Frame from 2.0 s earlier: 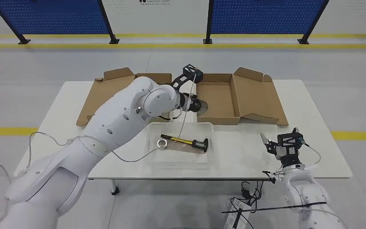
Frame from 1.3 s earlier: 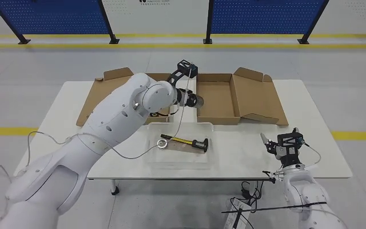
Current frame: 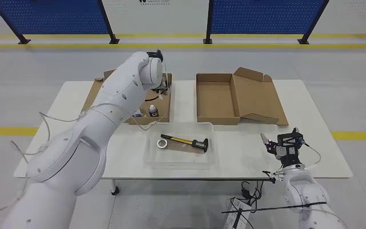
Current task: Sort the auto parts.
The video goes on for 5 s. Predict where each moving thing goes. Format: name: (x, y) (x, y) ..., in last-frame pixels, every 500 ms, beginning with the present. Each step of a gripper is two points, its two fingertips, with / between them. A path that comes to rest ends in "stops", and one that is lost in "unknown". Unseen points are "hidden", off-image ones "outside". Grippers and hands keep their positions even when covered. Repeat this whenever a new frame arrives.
robot's left gripper: (161, 88)/(162, 88) (157, 89)/(157, 89) (155, 97)/(156, 97) (158, 102)/(159, 102) (159, 107)/(159, 107) (158, 108)/(159, 109) (157, 109)/(158, 109) (157, 111)/(157, 111) (158, 109)/(158, 109) (156, 111)/(157, 111) (154, 112)/(158, 112)

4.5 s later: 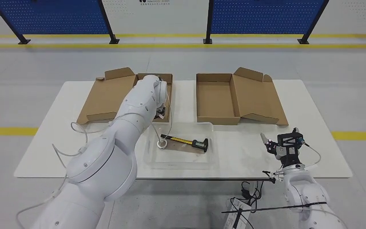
robot's left gripper: (156, 111)/(157, 111) (154, 112)/(158, 112) (152, 111)/(160, 112) (149, 107)/(165, 109) (150, 86)/(179, 88) (154, 73)/(184, 78) (154, 72)/(185, 76) (145, 75)/(178, 78) (139, 78)/(173, 82) (142, 80)/(175, 87) (145, 100)/(176, 116)

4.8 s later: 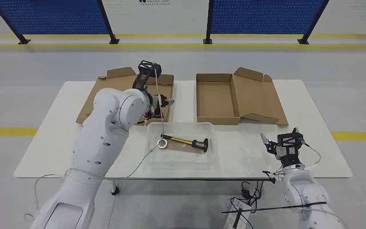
robot's left gripper: (144, 92)/(175, 104) (138, 105)/(169, 121) (123, 110)/(154, 126) (108, 111)/(141, 124) (107, 110)/(140, 123) (107, 110)/(139, 123) (107, 110)/(140, 123) (104, 109)/(137, 121) (88, 104)/(123, 113) stops
robot's right gripper: (257, 135)/(294, 129) (257, 135)/(294, 129) (257, 135)/(294, 129) (246, 134)/(279, 122) (242, 137)/(270, 122) (224, 132)/(250, 112) (194, 139)/(220, 121) (190, 141)/(216, 121) (169, 137)/(200, 122) (166, 137)/(197, 124) (165, 139)/(197, 128)

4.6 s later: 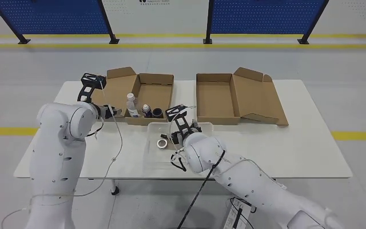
robot's right gripper: (166, 137)/(197, 124) (166, 138)/(198, 128) (164, 142)/(195, 134) (164, 142)/(195, 134) (165, 140)/(195, 129) (164, 147)/(191, 132) (163, 149)/(189, 137) (166, 148)/(180, 142) (164, 148)/(177, 141) (161, 146)/(174, 140) (160, 146)/(174, 140)

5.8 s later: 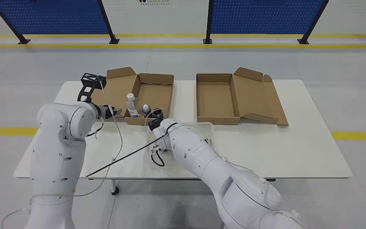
silver metal ring: hidden hidden hidden hidden (160, 135) (162, 133) (165, 134) (166, 132) (174, 119) (185, 108) (191, 101)
robot's right gripper: (161, 151)/(175, 144) (163, 153)/(175, 147) (168, 153)/(173, 150) (168, 150)/(168, 149) (162, 137)/(162, 137) (162, 132)/(162, 132) (165, 137)/(165, 137) (164, 140)/(164, 140) (173, 118)/(173, 118) (189, 108)/(189, 108) (189, 106)/(190, 106)

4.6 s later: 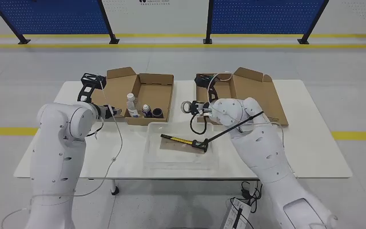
silver metal ring: (186, 107) (193, 100) (211, 104) (214, 110) hidden hidden (215, 120) (215, 121) hidden hidden hidden
robot's right gripper: (189, 108)/(189, 108) (195, 101)/(196, 101) (213, 106)/(213, 106) (214, 111)/(214, 111) (213, 113)/(214, 113) (213, 115)/(214, 115) (212, 117)/(215, 118) (210, 109)/(215, 111) (197, 94)/(207, 95) (192, 108)/(216, 107) (185, 138)/(211, 123)

